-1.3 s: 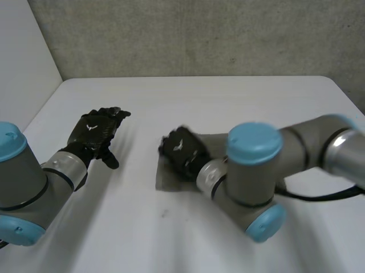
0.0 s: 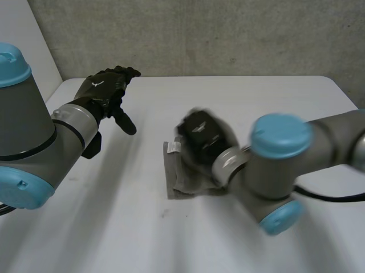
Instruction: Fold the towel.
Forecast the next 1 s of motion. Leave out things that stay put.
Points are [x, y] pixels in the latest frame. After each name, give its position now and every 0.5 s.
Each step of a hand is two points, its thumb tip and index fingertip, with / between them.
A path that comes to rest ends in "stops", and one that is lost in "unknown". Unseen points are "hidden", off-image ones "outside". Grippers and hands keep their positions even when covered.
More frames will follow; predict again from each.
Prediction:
gray towel: [203, 156] [198, 165] [198, 165]
left robot hand: [133, 132]/[140, 74] [156, 146]/[165, 91] [170, 181]/[177, 133]
right robot hand: [184, 143]/[177, 131] [217, 164]/[203, 119] [223, 179]/[207, 135]

